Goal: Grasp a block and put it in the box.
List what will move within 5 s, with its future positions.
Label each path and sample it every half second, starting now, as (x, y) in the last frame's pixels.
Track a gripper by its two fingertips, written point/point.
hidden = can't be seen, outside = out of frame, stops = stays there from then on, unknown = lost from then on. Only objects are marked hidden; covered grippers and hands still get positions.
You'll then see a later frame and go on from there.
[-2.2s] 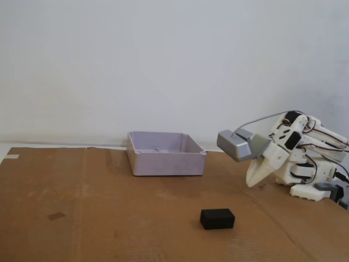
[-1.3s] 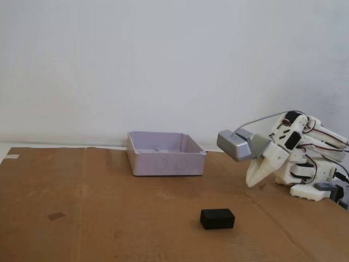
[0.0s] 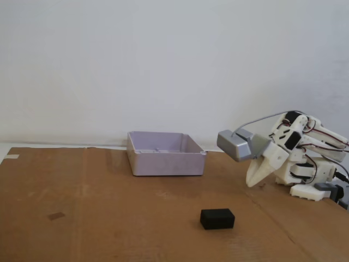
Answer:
gripper: (248, 185)/(248, 185) (247, 184)/(247, 184) (248, 184)/(248, 184) (230, 162)/(230, 162) (233, 149)/(233, 149) (237, 151)/(237, 151) (229, 153)/(229, 153) (225, 170)/(225, 170) (236, 189)/(236, 189) (233, 195)/(233, 195) (217, 191)/(217, 191)

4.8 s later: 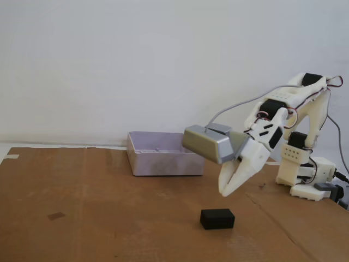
gripper: (222, 194)/(222, 194) (217, 191)/(217, 191) (219, 199)/(218, 198) (220, 202)/(211, 194) (222, 210)/(205, 196) (229, 219)/(212, 206) (229, 228)/(211, 217) (229, 232)/(211, 222) (220, 228)/(202, 218) (220, 228)/(203, 218) (218, 227)/(208, 221)

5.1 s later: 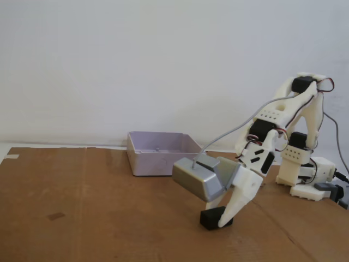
black block: (216, 218) (205, 207) (181, 180) (172, 149) (167, 118) (174, 123) (180, 134) (178, 143) (176, 151) (175, 156) (174, 156)
gripper: (218, 227)/(208, 221) (210, 219)/(200, 212) (181, 186)/(172, 176) (161, 138)/(155, 126) (162, 118)/(158, 107) (168, 122)/(164, 112) (174, 132)/(170, 123) (172, 144)/(167, 135) (170, 152)/(164, 143) (167, 158)/(161, 149) (167, 157)/(161, 149)

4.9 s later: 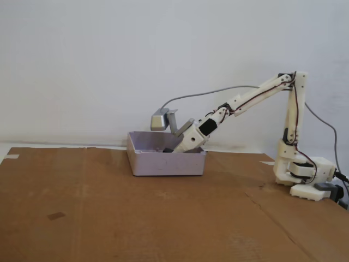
gripper: (167, 157)/(161, 149) (167, 158)/(160, 147) (163, 151)/(151, 131) (154, 137)/(144, 115) (158, 113)/(150, 88) (170, 97)/(165, 69) (190, 105)/(185, 77) (205, 119)/(201, 91) (210, 132)/(207, 105) (214, 132)/(212, 105) (221, 158)/(212, 133)

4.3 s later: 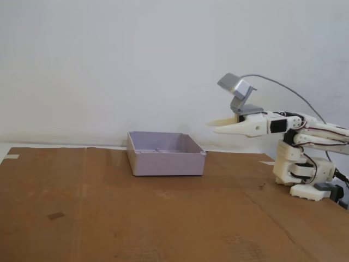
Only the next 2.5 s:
gripper: (213, 129)/(212, 101) (218, 148)/(211, 122) (228, 171)/(214, 149) (239, 182)/(222, 166) (247, 188)/(245, 186) (248, 187)/(248, 187)

